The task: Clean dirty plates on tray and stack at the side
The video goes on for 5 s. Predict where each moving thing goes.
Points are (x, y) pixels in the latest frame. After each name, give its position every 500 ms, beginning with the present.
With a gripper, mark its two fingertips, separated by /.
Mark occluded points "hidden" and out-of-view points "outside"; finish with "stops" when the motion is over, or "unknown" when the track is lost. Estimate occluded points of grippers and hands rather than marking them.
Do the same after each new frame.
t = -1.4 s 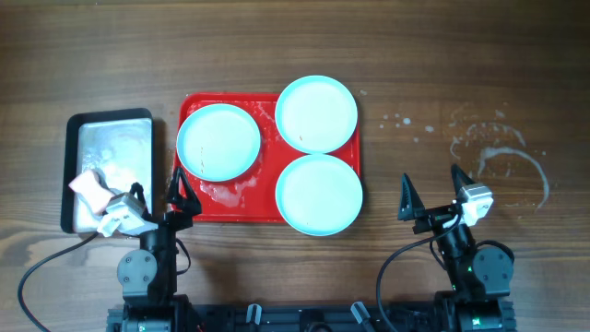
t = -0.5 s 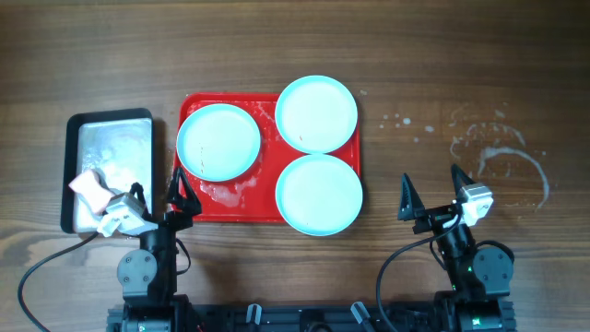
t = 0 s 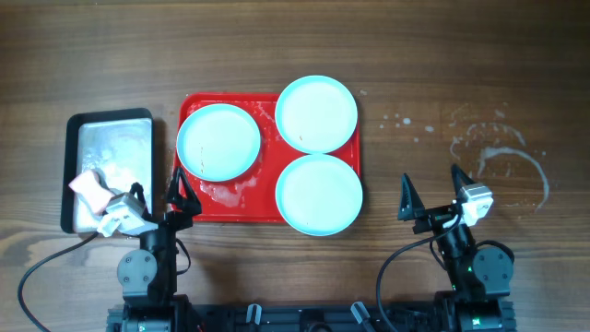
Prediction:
pink sponge: (92, 191) (92, 191) (92, 191) (92, 191) (92, 191) (92, 191) (92, 191) (92, 191) hidden (99, 197) (100, 200)
robot's left gripper: (138, 184)/(176, 169) (138, 184)/(176, 169) (138, 184)/(176, 169) (144, 182)/(182, 170) (151, 181)/(189, 172) (143, 169)/(186, 157) (141, 168)/(187, 150) (144, 173)/(190, 155) (102, 209)/(132, 168) (77, 196)/(104, 162) (80, 198)/(106, 172)
robot's right gripper: (404, 174)/(451, 165) (404, 174)/(451, 165) (404, 174)/(451, 165) (404, 174)/(451, 165) (404, 174)/(451, 165) (404, 174)/(451, 165) (399, 176)/(443, 165) (392, 142)/(435, 135) (370, 108)/(405, 106) stops

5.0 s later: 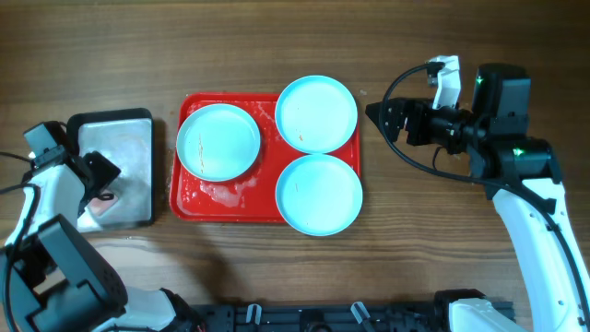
light blue plate: (218, 142) (218, 142) (218, 142) (218, 142) (218, 142) (218, 142) (218, 142) (218, 149) (221, 161) (224, 164) (224, 166)
pink sponge: (100, 200) (105, 194) (110, 188) (115, 183) (114, 181) (113, 180) (112, 178) (111, 175) (112, 177) (125, 177) (151, 169)
robot's left gripper: (80, 198)/(106, 172) (101, 189)/(102, 188) (103, 173)/(103, 173) (110, 174)/(110, 174) (107, 172)/(107, 172) (105, 169)/(105, 169) (105, 169)/(105, 169) (103, 165)/(103, 165) (102, 164)/(102, 164) (109, 176)/(109, 176) (144, 160)/(144, 160)
robot's right gripper: (368, 109)/(402, 107) (368, 109)/(402, 107) (367, 108)/(407, 105) (314, 104)/(355, 96) (265, 131)/(292, 124) (250, 142)/(272, 138) (249, 141)/(269, 139) (246, 146)/(258, 144) (263, 156)/(263, 156) stops

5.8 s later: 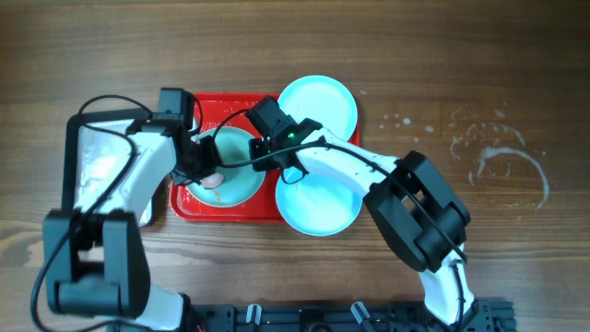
light blue plate: (224, 166) (222, 163) (222, 164) (222, 164) (221, 170) (220, 172) (222, 160) (223, 151) (219, 161) (219, 165) (221, 166)
pink sponge: (210, 178) (213, 178) (223, 166) (234, 155) (213, 172) (212, 194) (226, 172) (231, 152) (204, 178) (223, 169) (233, 165)
robot's left gripper: (211, 170)/(211, 170) (212, 171)/(212, 171) (200, 182)/(200, 182) (241, 155)/(241, 155) (214, 162)/(214, 162) (206, 199)/(206, 199) (247, 165)/(247, 165) (226, 148)/(226, 147) (202, 173)/(202, 173) (220, 178)/(220, 178) (234, 140)/(234, 140)

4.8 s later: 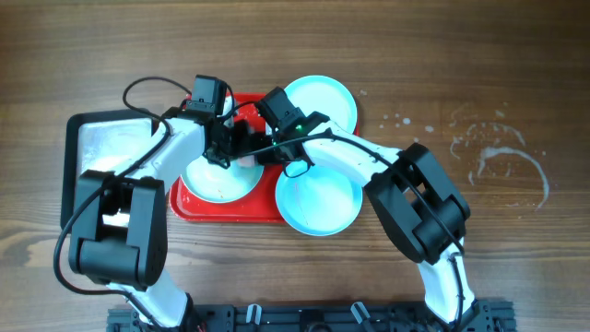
pink sponge: (246, 157) (214, 178) (238, 164) (222, 176) (213, 191) (252, 167) (213, 194) (208, 144) (241, 181) (202, 181) (206, 184)
robot's left gripper: (251, 152)/(251, 152) (213, 170)/(213, 170) (246, 174)/(246, 174) (213, 163)/(213, 163) (200, 201)/(200, 201) (256, 161)/(256, 161) (214, 189)/(214, 189) (206, 136)/(206, 136) (243, 173)/(243, 173) (203, 179)/(203, 179) (215, 155)/(215, 155)

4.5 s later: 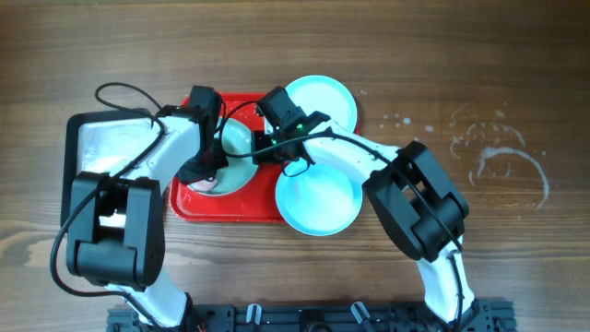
light blue plate: (218, 156) (218, 159) (219, 161) (226, 154) (238, 141) (249, 128) (261, 112) (264, 108) (259, 105) (253, 110) (239, 128)
pink sponge: (202, 181) (206, 184) (210, 188) (206, 178) (196, 158) (186, 139) (177, 136) (174, 136) (174, 136) (174, 136) (176, 140)
robot's left gripper: (203, 179)/(203, 179) (215, 155)/(215, 155) (233, 183)/(233, 183) (197, 167)/(197, 167) (211, 164)/(211, 164) (182, 124)/(182, 124) (170, 124)/(170, 124) stops
robot's right gripper: (255, 156)/(256, 156) (257, 154)/(257, 154) (257, 154)/(258, 154) (256, 154)/(257, 154) (259, 155)/(259, 155) (284, 125)/(284, 125) (291, 100)/(292, 100) (297, 95)/(298, 95) (288, 99)/(288, 99) (292, 112)/(293, 112) (280, 122)/(281, 122)

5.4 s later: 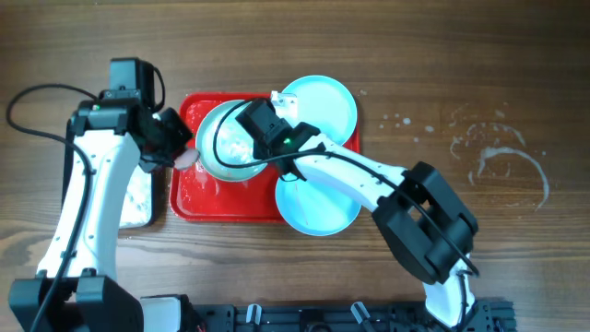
light blue plate: (237, 140) (237, 141) (237, 139) (236, 142) (235, 144) (256, 117) (271, 105) (257, 118) (254, 122) (248, 125) (246, 119)
pink sponge: (185, 158) (225, 171) (232, 170) (215, 161) (199, 152) (185, 141) (181, 136) (183, 135) (165, 125) (159, 124) (159, 124)
robot's left gripper: (181, 147)/(181, 147) (223, 161)/(223, 161) (227, 166)/(227, 166) (200, 166)/(200, 166) (186, 143)/(186, 143) (174, 129)/(174, 129) (176, 126)/(176, 126) (176, 124)/(177, 124) (160, 114)/(160, 114) (153, 114)/(153, 114) (153, 115)/(153, 114)
robot's right gripper: (275, 137)/(275, 137) (274, 138)/(275, 138) (274, 140)/(275, 140) (267, 148)/(267, 148) (268, 149)/(268, 148) (310, 99)/(310, 99) (301, 106)/(301, 106) (279, 115)/(279, 115) (265, 108)/(265, 108) (257, 113)/(257, 113) (254, 108)/(255, 108)

